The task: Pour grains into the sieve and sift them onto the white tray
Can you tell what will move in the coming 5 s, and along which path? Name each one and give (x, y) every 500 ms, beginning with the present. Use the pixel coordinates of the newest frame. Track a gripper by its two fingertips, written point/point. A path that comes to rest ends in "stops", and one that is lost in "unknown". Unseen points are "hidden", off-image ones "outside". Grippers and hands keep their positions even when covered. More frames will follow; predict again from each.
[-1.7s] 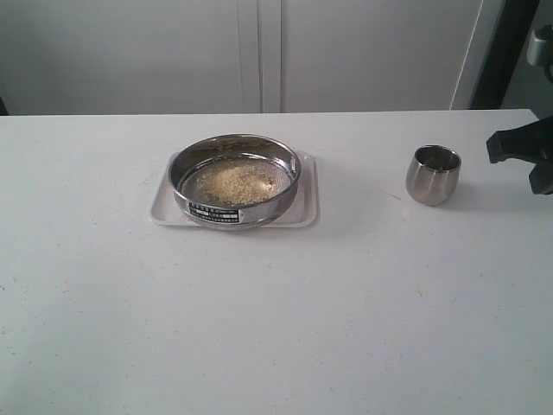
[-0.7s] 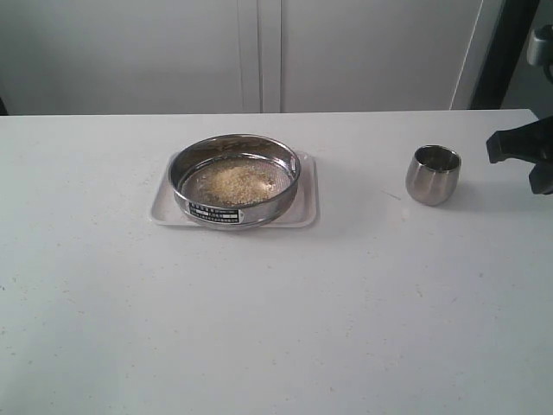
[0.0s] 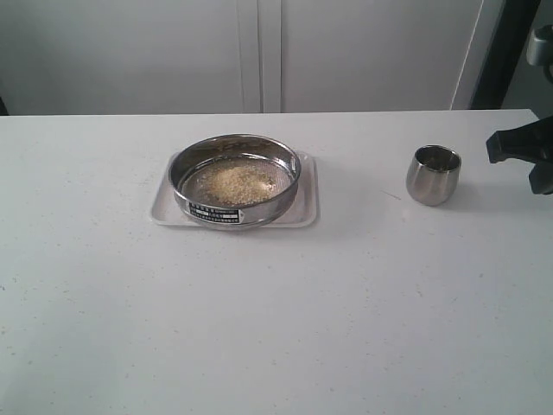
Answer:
robot's left gripper: outside outside outside outside outside outside outside outside (65, 120)/(68, 119) (112, 131)/(115, 131) (151, 141)/(154, 141)

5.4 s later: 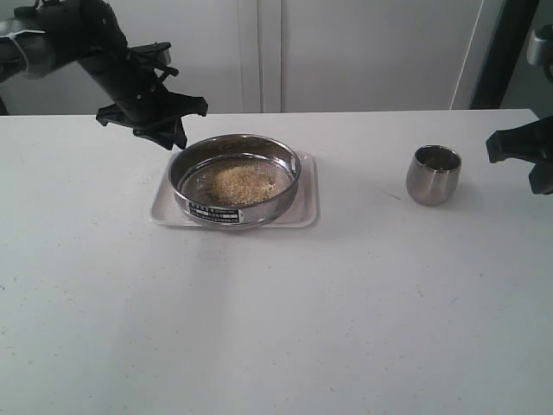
round metal sieve: (235, 181) (235, 181) (235, 181) (235, 181) (236, 183) (243, 172) (236, 167) (244, 156) (233, 154) (243, 150) (238, 145)
robot's left gripper: (173, 141)/(191, 137) (167, 168)/(195, 163) (168, 178)/(195, 174) (171, 182)/(195, 178) (182, 178)/(191, 176) (202, 172)/(211, 169) (181, 155)/(190, 153) (187, 154)/(196, 151) (190, 162)/(200, 161) (194, 141)/(203, 138) (187, 149)/(196, 147)

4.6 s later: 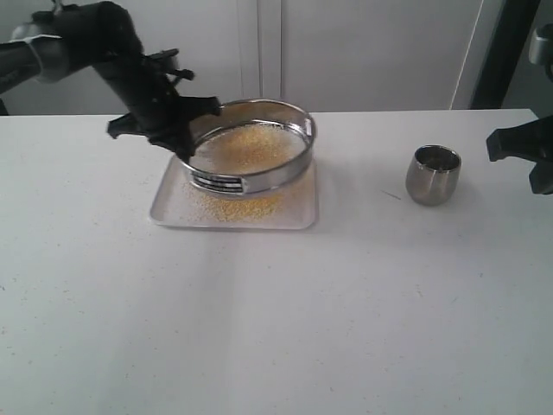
round metal sieve: (248, 148) (236, 144) (240, 150) (248, 157) (222, 142) (215, 157) (217, 151) (241, 161) (256, 163) (255, 177) (224, 137)
robot's left gripper: (183, 147)/(193, 144) (165, 151)/(175, 148) (161, 146)/(170, 143) (181, 145)/(191, 143) (171, 143)/(180, 140) (147, 138)/(157, 135) (161, 143)/(170, 139) (182, 144)/(191, 142) (190, 147)/(200, 145) (198, 156)/(207, 154) (193, 147)/(202, 144)

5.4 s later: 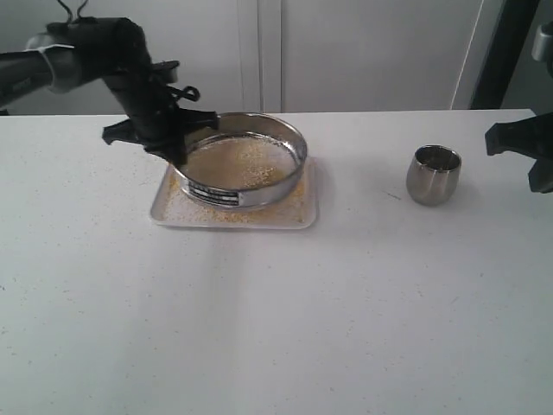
round metal sieve: (239, 161) (234, 159) (229, 156) (213, 157) (211, 159) (211, 159) (223, 154) (240, 167) (237, 180) (236, 194) (237, 233)
robot's left gripper: (174, 154)/(183, 152) (166, 150)/(175, 147) (185, 141)/(194, 139) (185, 136)/(194, 134) (186, 154)/(196, 152) (180, 159)/(190, 158) (181, 149)/(191, 147) (188, 154)/(198, 152) (180, 164)/(190, 163) (173, 170)/(184, 170) (175, 209)/(186, 209)

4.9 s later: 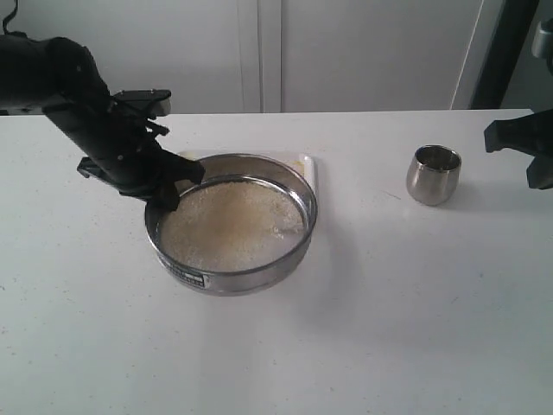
round metal sieve: (231, 224) (262, 268) (274, 292) (275, 302) stops
robot's left gripper: (172, 199)/(183, 198) (204, 237)/(214, 238) (214, 253)/(225, 255) (215, 261)/(226, 262) (216, 262)/(226, 264) (216, 263)/(226, 264) (202, 261)/(243, 265) (203, 241)/(245, 244) (203, 226)/(245, 229) (207, 219)/(230, 222) (161, 220)/(164, 221)

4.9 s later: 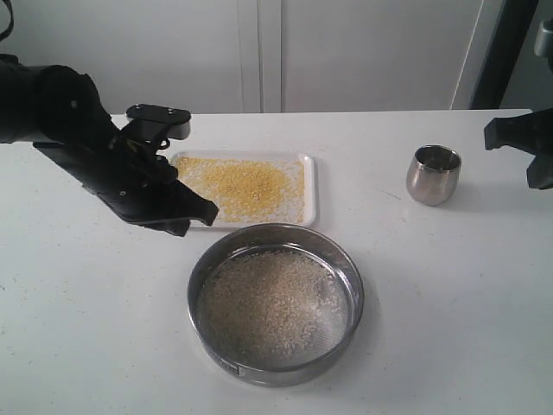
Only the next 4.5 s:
robot's left gripper: (184, 223)/(187, 224) (83, 232)/(87, 232) (29, 245)/(32, 245) outside outside outside outside outside outside outside

